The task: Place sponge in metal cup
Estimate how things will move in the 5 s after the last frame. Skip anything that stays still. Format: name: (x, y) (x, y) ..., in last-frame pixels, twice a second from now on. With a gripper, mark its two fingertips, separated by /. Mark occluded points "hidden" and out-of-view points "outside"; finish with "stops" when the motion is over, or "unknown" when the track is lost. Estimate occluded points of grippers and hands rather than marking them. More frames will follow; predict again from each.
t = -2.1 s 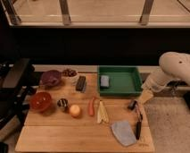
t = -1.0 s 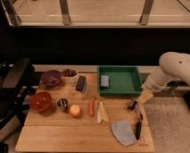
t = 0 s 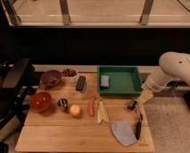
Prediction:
robot's right gripper: (140, 103)/(143, 88) (139, 99)/(142, 85) (133, 89)/(137, 78) (127, 83)/(137, 76) (126, 82)/(136, 76) (123, 80)/(136, 76) (118, 77)/(131, 75) (111, 77)/(123, 76) (111, 78)/(123, 76) (109, 78)/(121, 78) (106, 79)/(118, 79)

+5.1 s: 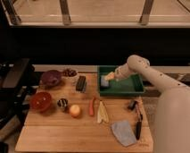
blue sponge: (104, 81) (104, 81) (104, 81) (105, 81) (105, 81) (104, 80) (113, 76) (115, 74) (108, 79) (98, 84) (89, 88)
robot's right gripper: (106, 79)/(117, 79) (104, 80)/(115, 81) (103, 82)/(114, 83) (103, 83)/(113, 84) (106, 84)/(109, 85) (109, 82)/(110, 83) (119, 78)/(119, 78) (123, 77)/(124, 78) (113, 81)/(113, 81) (100, 88)/(100, 88) (98, 89)/(99, 89)

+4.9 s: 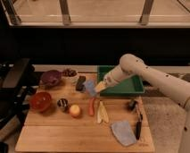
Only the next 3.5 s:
blue sponge: (90, 88) (84, 90) (76, 93) (66, 97) (61, 100) (61, 101) stops
robot's right gripper: (99, 89)/(99, 89) (97, 90)/(98, 89) (83, 92)/(84, 92) (73, 98)/(74, 97) (69, 100)/(70, 100) (67, 101)/(71, 100) (62, 104)/(74, 100) (62, 104)/(74, 100)

